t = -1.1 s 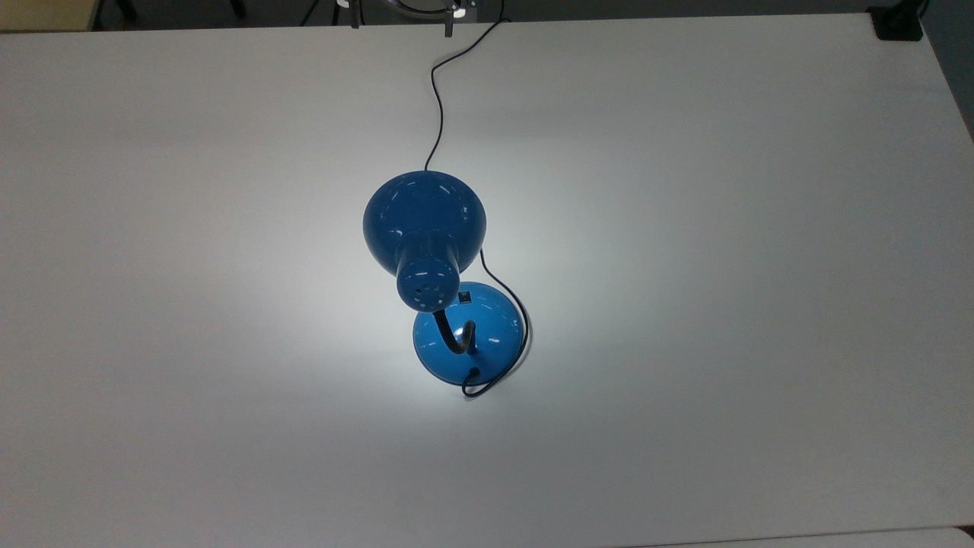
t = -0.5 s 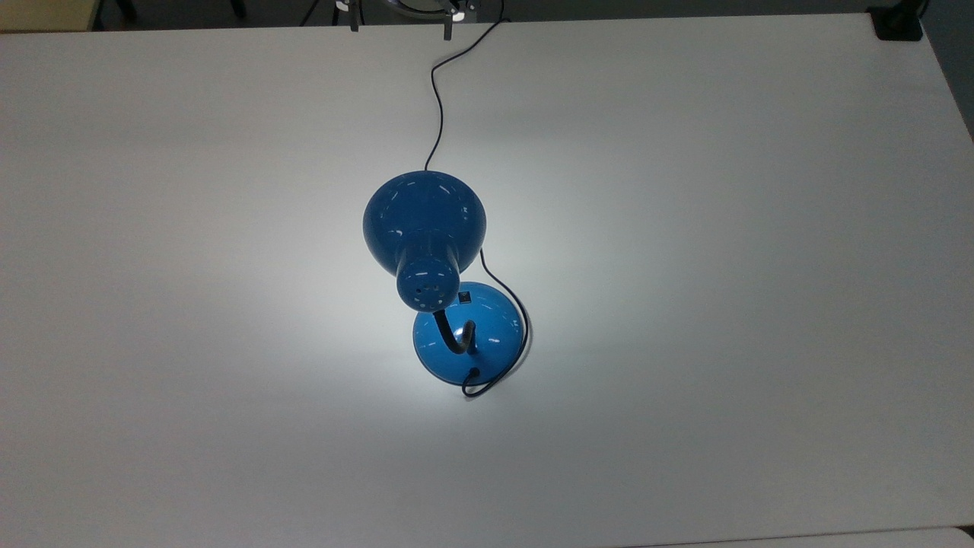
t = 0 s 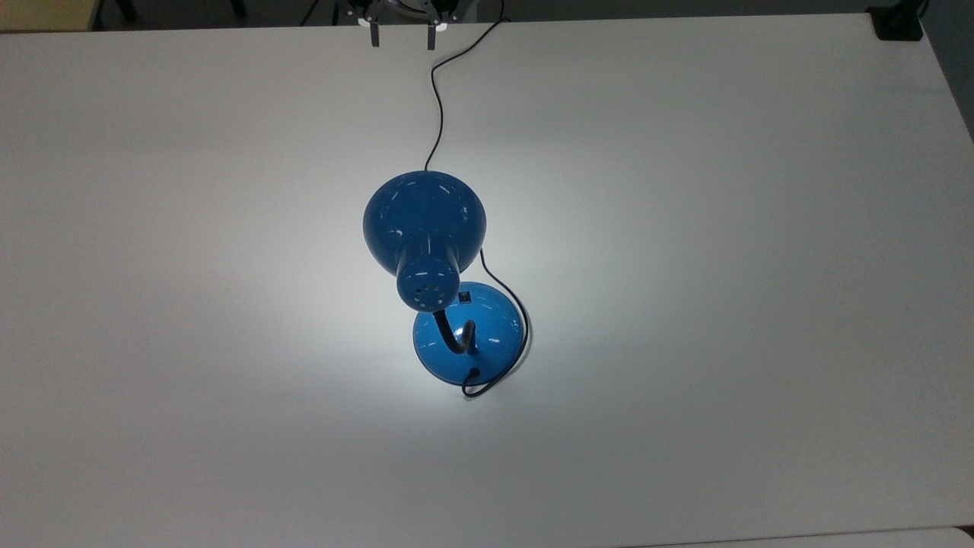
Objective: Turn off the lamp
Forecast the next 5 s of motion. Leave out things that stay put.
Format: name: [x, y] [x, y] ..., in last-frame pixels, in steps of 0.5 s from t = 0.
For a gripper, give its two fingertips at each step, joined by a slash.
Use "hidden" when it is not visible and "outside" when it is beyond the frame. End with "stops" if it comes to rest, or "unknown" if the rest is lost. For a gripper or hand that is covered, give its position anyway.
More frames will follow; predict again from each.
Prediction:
black two-finger gripper: [376, 46]/[431, 49] [406, 59]/[414, 59] [406, 58]/[414, 58] [408, 70]/[415, 70] [417, 138]/[425, 138] [423, 187]/[431, 187] [429, 222]/[436, 222] [435, 241]/[443, 241] [443, 265]/[450, 265] [453, 284]/[460, 284] [461, 296]/[468, 296]

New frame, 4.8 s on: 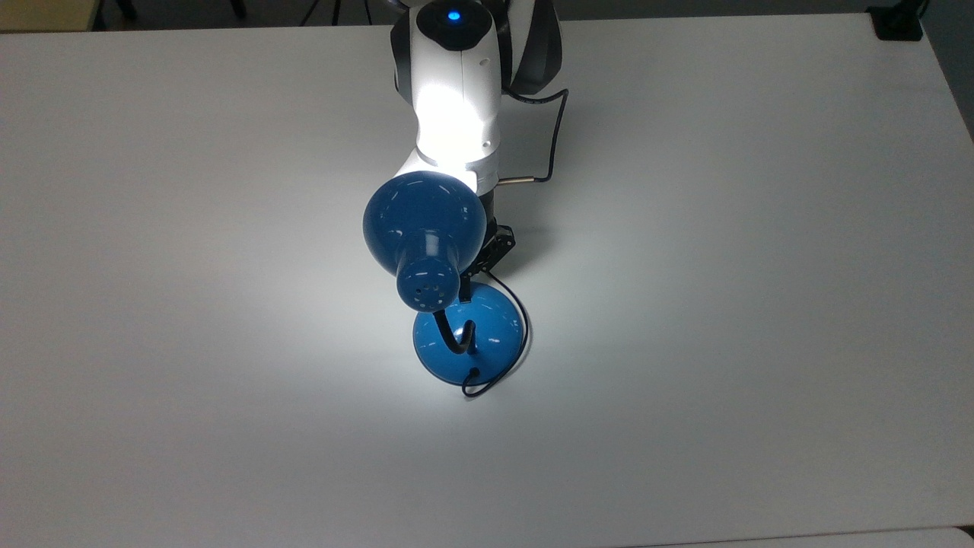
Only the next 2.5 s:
black two-finger gripper: [461, 295]/[467, 295] [461, 298]/[469, 298] [451, 246]/[459, 246] [425, 158]/[453, 159] [390, 68]/[460, 71] [374, 40]/[469, 44]

